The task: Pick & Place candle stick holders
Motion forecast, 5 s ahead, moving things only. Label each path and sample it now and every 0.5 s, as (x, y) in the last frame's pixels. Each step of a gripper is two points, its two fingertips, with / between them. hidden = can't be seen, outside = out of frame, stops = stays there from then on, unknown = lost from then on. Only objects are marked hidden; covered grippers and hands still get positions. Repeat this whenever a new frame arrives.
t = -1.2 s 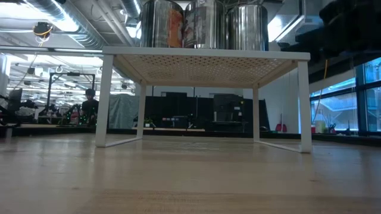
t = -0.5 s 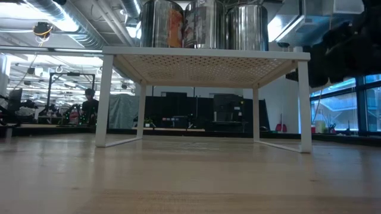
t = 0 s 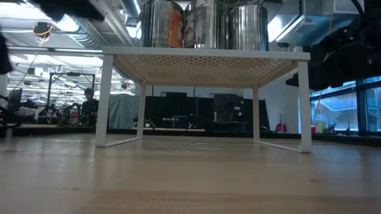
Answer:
robot's left gripper: (105, 18)/(105, 18) outside (110, 14)/(110, 14) (107, 34)/(107, 34) (100, 46)/(100, 46) (97, 60)/(97, 60) (97, 71)/(97, 71) (101, 89)/(101, 89) stops
robot's right gripper: (292, 75)/(285, 81) (291, 74)/(285, 81) (291, 75)/(285, 81) (291, 81)/(285, 86) (291, 82)/(285, 87) (291, 82)/(285, 87) (291, 84)/(284, 88) stops

